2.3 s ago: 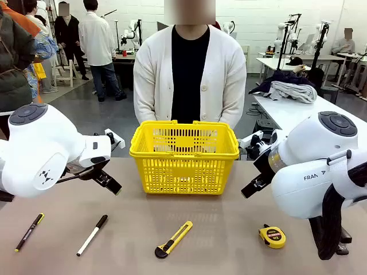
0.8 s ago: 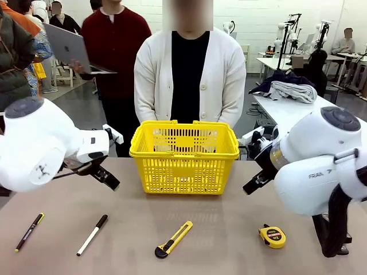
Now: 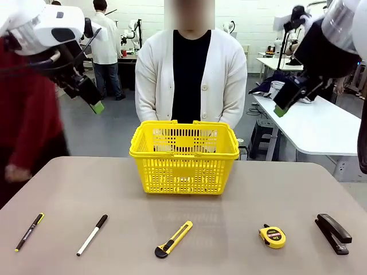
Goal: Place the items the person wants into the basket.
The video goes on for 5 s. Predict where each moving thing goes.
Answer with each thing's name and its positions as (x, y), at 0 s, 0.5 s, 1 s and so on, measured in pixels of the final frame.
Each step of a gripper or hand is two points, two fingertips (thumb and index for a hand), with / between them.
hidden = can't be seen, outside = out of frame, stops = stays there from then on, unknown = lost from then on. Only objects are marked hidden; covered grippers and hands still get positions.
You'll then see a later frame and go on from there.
hand on the left: outside outside outside outside outside outside outside (57, 181)/(41, 201) (63, 179)/(46, 197) (68, 179)/(51, 196) (69, 182)/(52, 199)
robot's left gripper: (100, 112)/(77, 98) (99, 113)/(76, 99) (92, 106)/(75, 98) (0, 85)/(6, 80) outside outside outside outside outside outside outside
robot's right gripper: (309, 99)/(279, 114) (309, 100)/(279, 115) (315, 110)/(300, 117) outside outside outside stops

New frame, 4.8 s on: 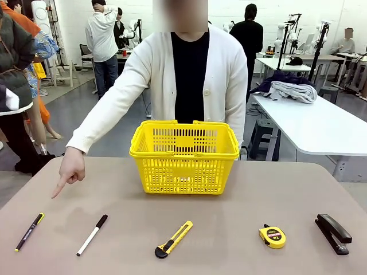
hand on the left: (69, 182)/(52, 198) (68, 184)/(51, 200) (68, 185)/(50, 202) (67, 186)/(50, 202) (70, 185)/(53, 201) (110, 161)/(101, 171) outside outside outside outside outside
robot's left gripper: outside (16, 201)/outside (35, 212)/(17, 198) (35, 212)/(17, 198) (41, 211)/(19, 201) (50, 219)/(27, 210) (47, 225)/(24, 217) (46, 224)/(23, 217) (34, 226)/(33, 225) (32, 227)/(32, 227) (33, 228)/(30, 227)

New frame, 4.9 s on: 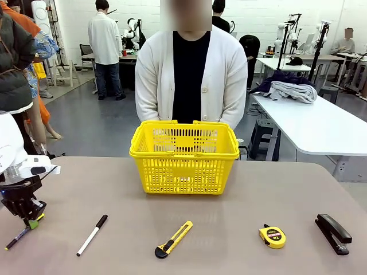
black and yellow highlighter pen: (25, 231) (17, 221) (1, 160) (2, 153) (45, 138) (88, 123) (131, 108) (159, 125) (163, 129) (163, 129) (168, 149)
robot's left gripper: (33, 228)/(30, 227) (24, 217)/(21, 216) (5, 166)/(2, 165) (8, 158)/(5, 157) (8, 158)/(5, 156) (74, 125)/(74, 123) (138, 111)/(138, 109) (169, 127)/(169, 125) (172, 131)/(172, 129) (172, 131)/(173, 130) (178, 151)/(178, 149)

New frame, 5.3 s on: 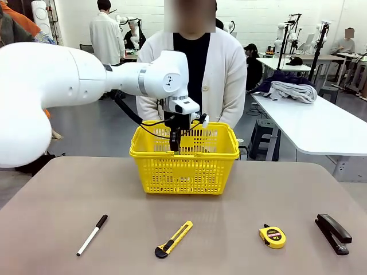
black and yellow highlighter pen: (171, 160) (173, 164) (175, 167) (177, 171) (176, 185) stops
robot's left gripper: (177, 159)/(178, 157) (181, 168)/(181, 167) (180, 171)/(182, 165) (181, 170)/(183, 163) (180, 169)/(183, 159) (174, 132)/(178, 121) (134, 126)/(137, 110) (92, 154)/(95, 136) (93, 154)/(96, 137) (92, 153)/(96, 136) (10, 120)/(24, 105)

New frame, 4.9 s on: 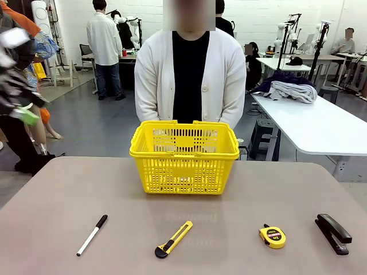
hand on the right: outside outside outside outside outside outside outside (268, 192)/(278, 222) (267, 190)/(276, 219) (264, 187)/(273, 214) (261, 187)/(270, 212)
robot's left gripper: (36, 123)/(47, 108) outside outside outside stops
robot's right gripper: outside outside outside outside outside outside outside outside outside outside (361, 154)/(339, 154)

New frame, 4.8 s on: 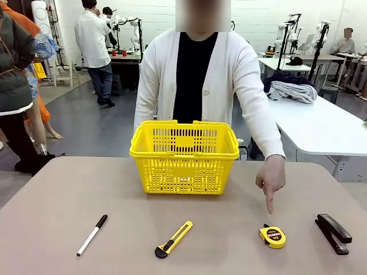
hand on the right: (261, 187)/(271, 213) (259, 186)/(268, 211) (259, 186)/(267, 211) (258, 185)/(268, 210) (257, 184)/(267, 209) (258, 178)/(266, 199) outside outside outside outside outside
robot's right gripper: outside (330, 192)/(305, 196) (318, 202)/(294, 206) (318, 202)/(295, 206) (303, 204)/(276, 210) (293, 211)/(266, 218) (294, 224)/(267, 229) (285, 230)/(260, 236) (284, 234)/(259, 241) (276, 239)/(269, 241) (275, 239)/(270, 241)

